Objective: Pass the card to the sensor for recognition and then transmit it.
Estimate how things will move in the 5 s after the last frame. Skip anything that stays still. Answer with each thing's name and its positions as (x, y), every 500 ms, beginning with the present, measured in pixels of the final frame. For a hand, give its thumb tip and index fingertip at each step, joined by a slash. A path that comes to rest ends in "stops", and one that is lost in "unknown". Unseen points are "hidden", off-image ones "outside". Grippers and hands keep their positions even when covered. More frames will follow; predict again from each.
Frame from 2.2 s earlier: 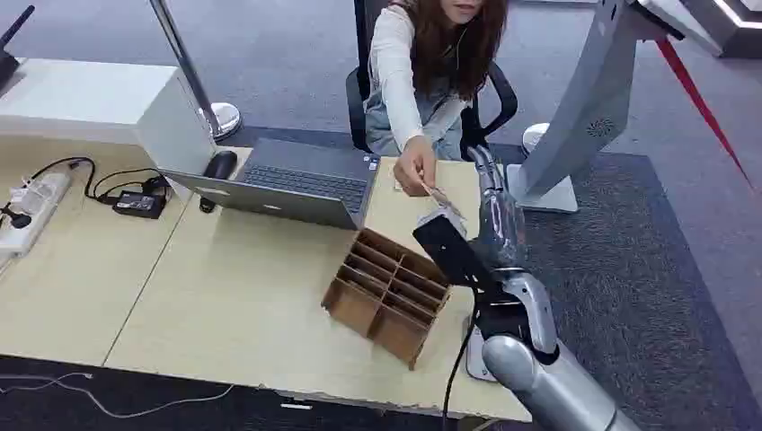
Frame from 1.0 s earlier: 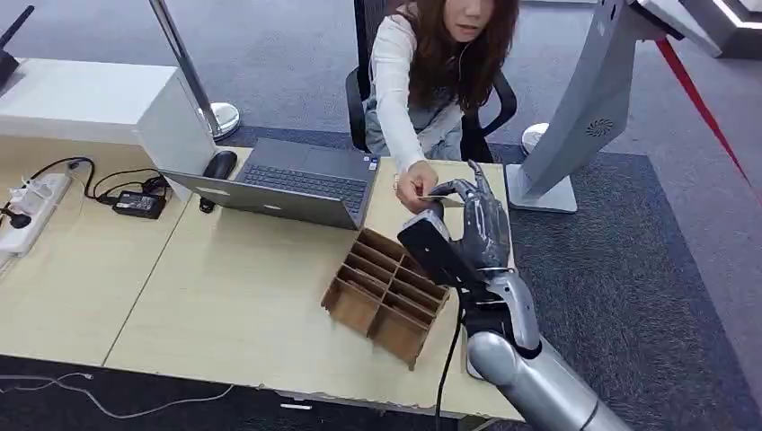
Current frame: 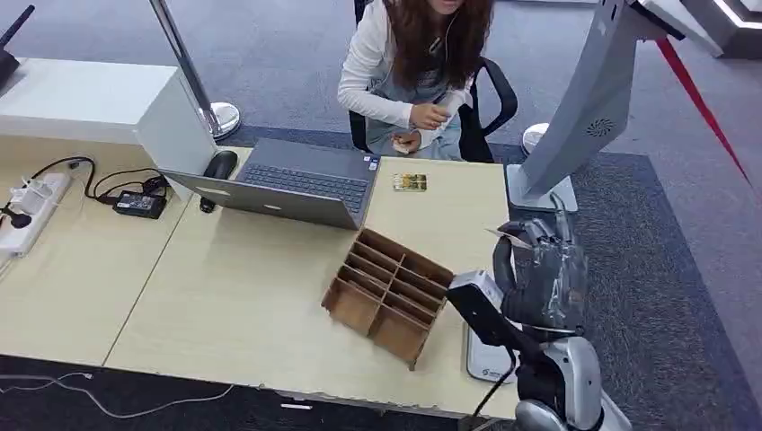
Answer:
pale ID card: (510, 237) (542, 295) (531, 320) (513, 335) (506, 340) (504, 336) (492, 249) (453, 174) hidden hidden hidden
robot hand: (504, 240)/(499, 230) (533, 300)/(532, 293) (527, 325)/(529, 317) (512, 339)/(509, 331) (503, 344)/(500, 336) (501, 341)/(499, 332) (487, 256)/(483, 246) (451, 182)/(445, 171) (423, 175)/(422, 146) (397, 183)/(403, 131) (372, 191)/(385, 117)
human hand on the left: (444, 112)/(449, 117) (436, 116)/(441, 121) (435, 117)/(439, 123) (435, 117)/(439, 123) (435, 117)/(439, 123) (435, 117)/(439, 123) (434, 117)/(438, 123) (411, 105)/(416, 112) (402, 112)/(405, 120) (397, 124)/(399, 132) (393, 136)/(392, 145)

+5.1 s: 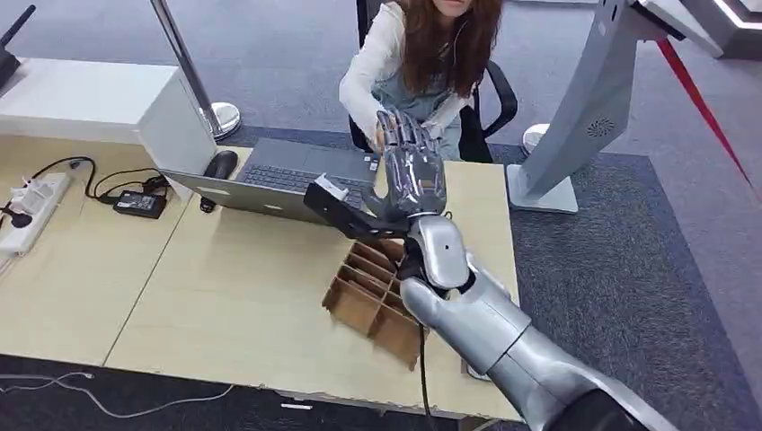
robot hand: (367, 193)/(381, 114) (395, 253)/(420, 173) (417, 301)/(449, 219) (409, 298)/(434, 221) (394, 290)/(411, 228) (379, 282)/(388, 235) (367, 276)/(371, 239) (367, 278)/(372, 232) (378, 284)/(389, 238) (400, 290)/(412, 247) (418, 295)/(428, 253)
human hand on the left: (392, 138)/(391, 148) (397, 140)/(395, 151) (404, 141)/(401, 153) (413, 138)/(412, 151) (415, 137)/(413, 150) (416, 136)/(415, 149) stops
human hand on the right: outside outside (404, 136)/(401, 149) (410, 137)/(406, 148) (410, 136)/(405, 147) (410, 135)/(404, 147) (410, 135)/(404, 146) (410, 135)/(404, 146) (413, 134)/(407, 145) (414, 133)/(408, 144) (428, 99)/(425, 104)

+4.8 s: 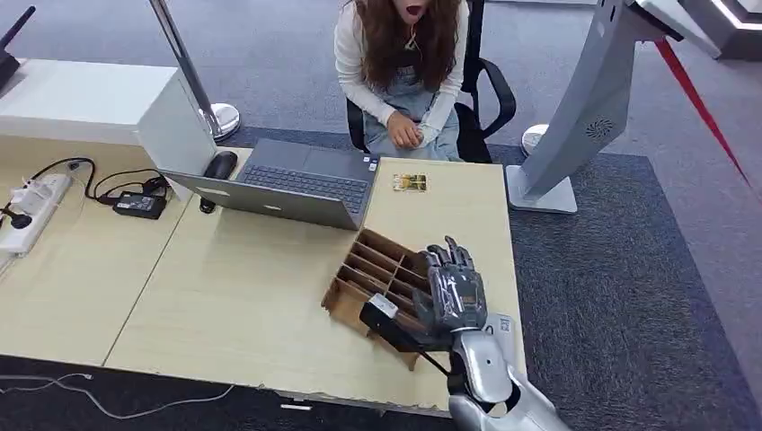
yellow hotel card: (420, 283) (420, 283) (420, 283) (420, 283) (420, 283) (420, 283) (420, 283) (421, 275) (421, 274) (421, 268) (457, 233)
robot hand: (417, 294)/(427, 252) (421, 296)/(428, 254) (418, 291)/(423, 252) (413, 285)/(415, 249) (411, 283)/(412, 248) (411, 285)/(412, 250) (412, 286)/(414, 252) (414, 277)/(414, 263) (414, 276)/(415, 263) (413, 270)/(414, 258) (446, 251)/(442, 238)
human hand on the left: (420, 132)/(419, 144) (417, 133)/(418, 146) (417, 133)/(418, 147) (417, 133)/(418, 147) (413, 136)/(413, 150) (406, 140)/(405, 153) stops
human hand on the right: (414, 133)/(408, 144) (448, 48)/(451, 45) (435, 47)/(437, 46) (411, 68)/(410, 72) (403, 98)/(401, 106) (407, 134)/(404, 147) (408, 142)/(406, 155) stops

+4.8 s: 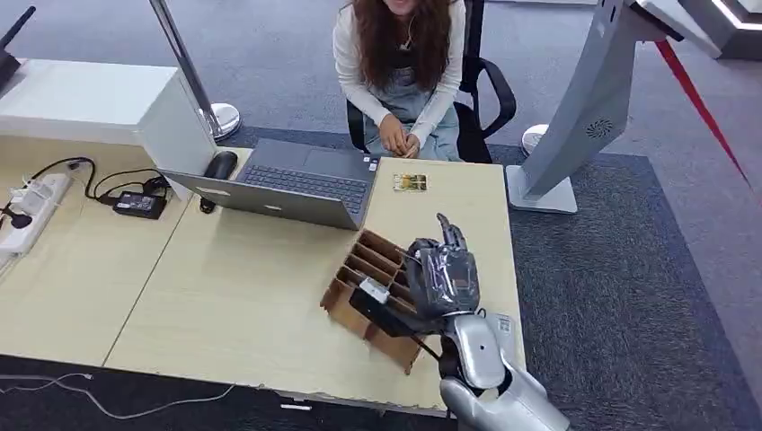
yellow hotel card: (421, 262) (527, 207) (647, 213) (554, 167) (480, 138) (435, 135) (417, 139) (451, 132) hidden hidden hidden
yellow hotel card: (410, 182) (410, 182) (410, 182) (410, 182) (410, 182) hidden (410, 182) (410, 182) (410, 182) (410, 182) (424, 141)
robot hand: (412, 262)/(412, 251) (511, 245)/(504, 231) (615, 258)/(612, 248) (536, 206)/(531, 195) (469, 169)/(462, 159) (420, 157)/(412, 150) (397, 160)/(396, 142) (359, 194)/(424, 124) (417, 275)/(497, 218) (450, 310)/(532, 265) (452, 314)/(524, 281)
human hand on the left: (406, 141)/(405, 154) (406, 141)/(405, 154) (405, 136)/(408, 152) (401, 113)/(426, 146) (406, 105)/(434, 141) (424, 122)/(426, 136) (416, 132)/(411, 142) (436, 128)/(435, 139) (431, 130)/(431, 143) (432, 164)/(426, 188) (424, 133)/(425, 145)
human hand on the right: (408, 142)/(406, 155) (408, 143)/(406, 155) (410, 141)/(407, 153) (417, 133)/(415, 147) (424, 127)/(421, 140) (430, 122)/(426, 135) (423, 126)/(422, 138) (436, 123)/(437, 136) (431, 124)/(432, 138) (411, 135)/(412, 144) (423, 129)/(424, 144)

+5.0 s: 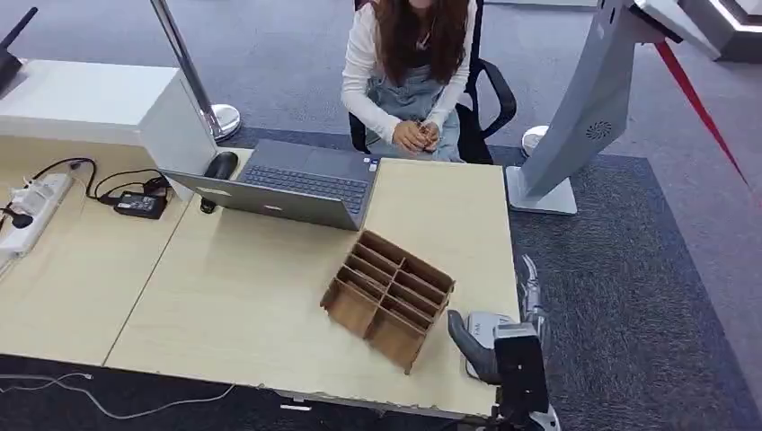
yellow hotel card: (424, 141) (413, 147) hidden (411, 141) hidden hidden hidden (407, 146) stops
robot hand: (452, 314)/(524, 281) (443, 320)/(509, 289) (439, 323)/(504, 291) (444, 325)/(508, 295) (452, 325)/(517, 299) (462, 325)/(529, 302) (463, 323)/(532, 302) (461, 318)/(531, 296) (467, 317)/(536, 300) (467, 318)/(536, 301) (467, 314)/(514, 304)
human hand on the left: (424, 133)/(425, 145) (413, 140)/(408, 155) (414, 143)/(409, 157) (411, 136)/(409, 152) (411, 137)/(408, 152) (417, 139)/(416, 152) (418, 139)/(416, 152) (407, 141)/(406, 150) stops
human hand on the right: (423, 129)/(424, 144) (413, 136)/(411, 151) (413, 139)/(410, 152) (413, 139)/(409, 151) (413, 138)/(408, 151) (414, 137)/(411, 150) (414, 138)/(411, 150) (406, 138)/(402, 149) stops

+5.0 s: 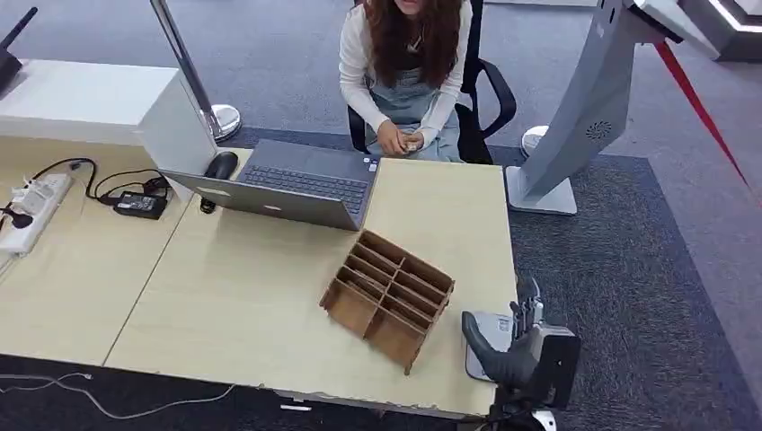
yellow hotel card: (411, 144) (411, 137) (411, 131) (411, 124) (415, 222) (418, 282) stops
robot hand: (467, 314)/(514, 304) (469, 317)/(522, 308) (472, 320)/(530, 312) (475, 323)/(538, 315) (511, 315)/(573, 311) (518, 312)/(583, 307) (493, 314)/(559, 308) (483, 316)/(547, 311) (477, 317)/(541, 312) stops
human hand on the left: (406, 141)/(404, 152) (404, 133)/(403, 143) (402, 125)/(403, 133) (400, 118)/(402, 124) (390, 215)/(406, 224) (397, 248)/(416, 254) (416, 181)/(421, 186) (413, 139)/(409, 150) stops

